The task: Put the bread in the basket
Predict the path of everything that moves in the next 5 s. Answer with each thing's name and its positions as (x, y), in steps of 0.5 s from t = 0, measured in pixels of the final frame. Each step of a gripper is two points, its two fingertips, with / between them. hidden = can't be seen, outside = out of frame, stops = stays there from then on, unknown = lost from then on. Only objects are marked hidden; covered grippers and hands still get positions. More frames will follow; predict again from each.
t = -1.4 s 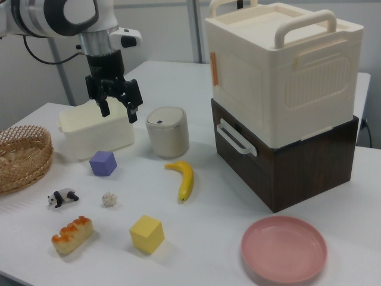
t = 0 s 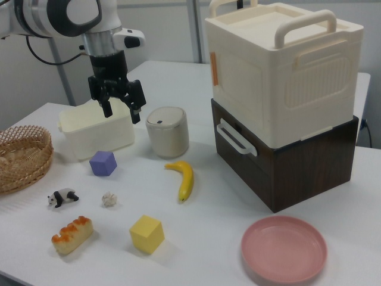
bread with orange topping: (73, 235) (73, 235) (73, 235) (73, 235) (73, 235) (73, 235) (73, 236) (73, 236) (74, 236) (73, 215) (90, 172)
gripper: (137, 122)/(111, 117) (140, 122)/(113, 118) (134, 124)/(107, 120) (95, 143)/(65, 140) (82, 168)/(52, 165) (73, 198)/(46, 195) (79, 219)/(55, 215) (85, 235)/(61, 229) (80, 244)/(62, 240) (74, 239)/(69, 238) (86, 175)/(78, 173)

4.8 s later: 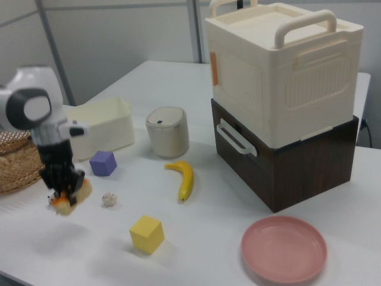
bread with orange topping: (71, 196) (108, 148) (93, 138) (73, 130) (51, 131) (26, 143) (1, 155) (1, 166) (4, 167) (6, 168) (7, 168)
gripper: (73, 208)/(67, 206) (109, 156)/(101, 154) (133, 143)/(125, 142) (87, 135)/(78, 134) (49, 130)/(39, 131) (6, 143)/outside (1, 156)/outside (10, 178)/outside (13, 167)/outside (20, 122)/outside (92, 111)/(71, 109)

